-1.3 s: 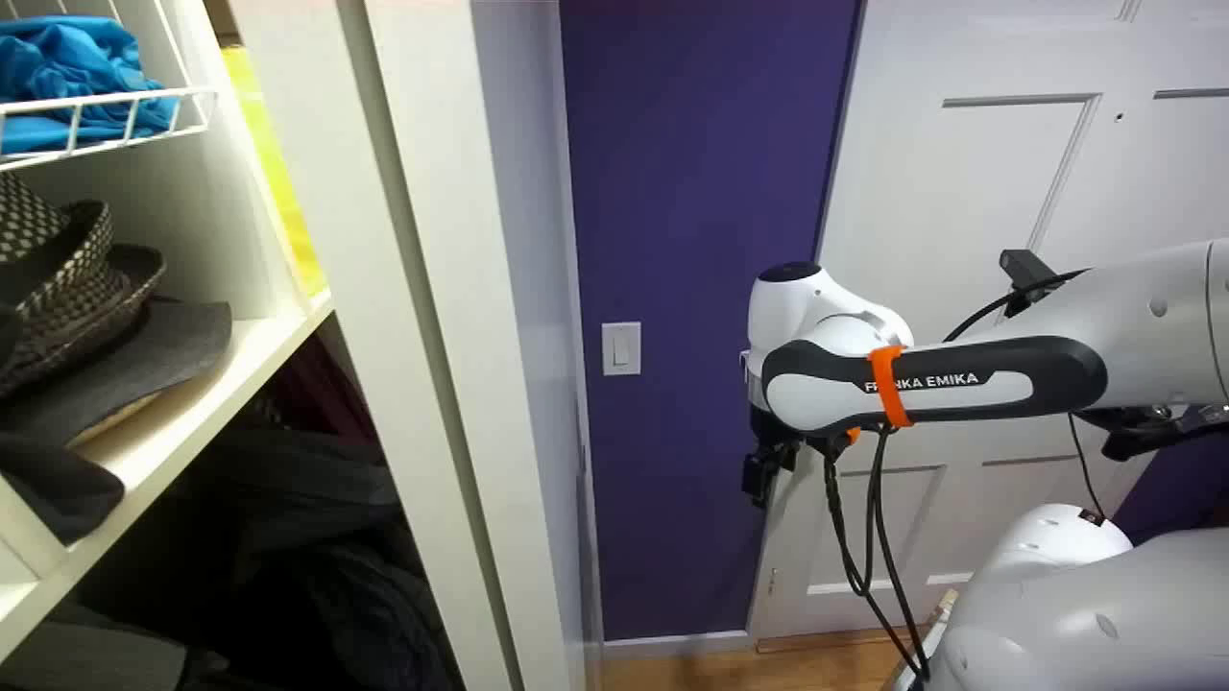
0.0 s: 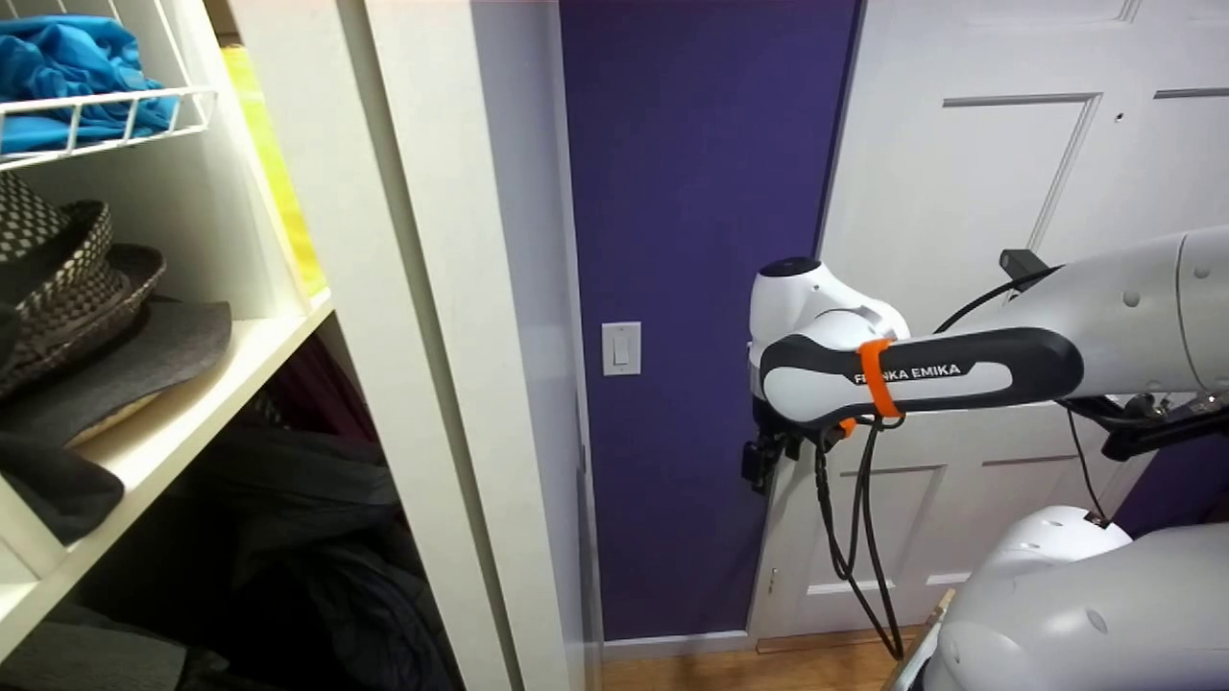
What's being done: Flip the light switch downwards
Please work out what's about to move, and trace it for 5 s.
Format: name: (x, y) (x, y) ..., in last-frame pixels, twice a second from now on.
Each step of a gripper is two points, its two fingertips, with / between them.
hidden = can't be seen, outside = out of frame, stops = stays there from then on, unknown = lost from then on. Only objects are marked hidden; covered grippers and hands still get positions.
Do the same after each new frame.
gripper: (792, 456)/(762, 488) (773, 405)/(740, 434) (732, 372)/(696, 396) (693, 362)/(656, 382) (690, 362)/(652, 380) (691, 357)/(651, 371) (679, 348)/(639, 362) (648, 348)/(626, 355) (623, 358)/(623, 358) stops

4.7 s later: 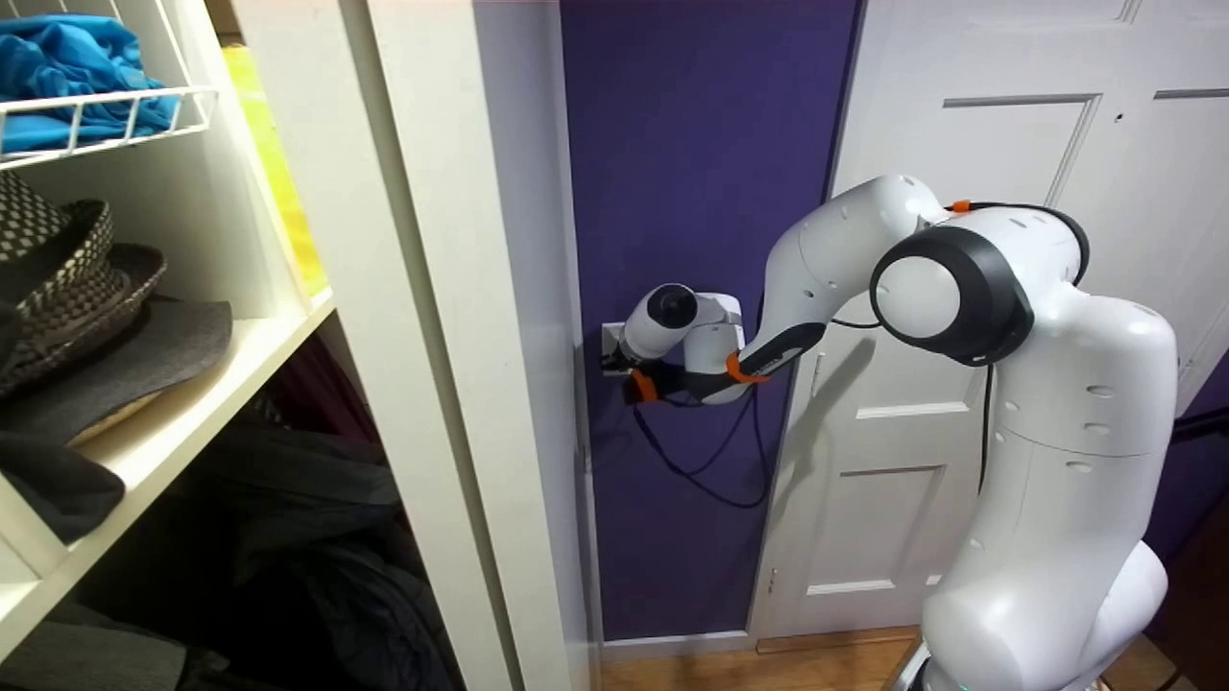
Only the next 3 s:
gripper: (622, 367)/(622, 367) (624, 365)/(623, 365) (615, 373)/(614, 374) (628, 392)/(615, 396) (673, 389)/(638, 401) (707, 371)/(665, 389) (725, 344)/(681, 363)

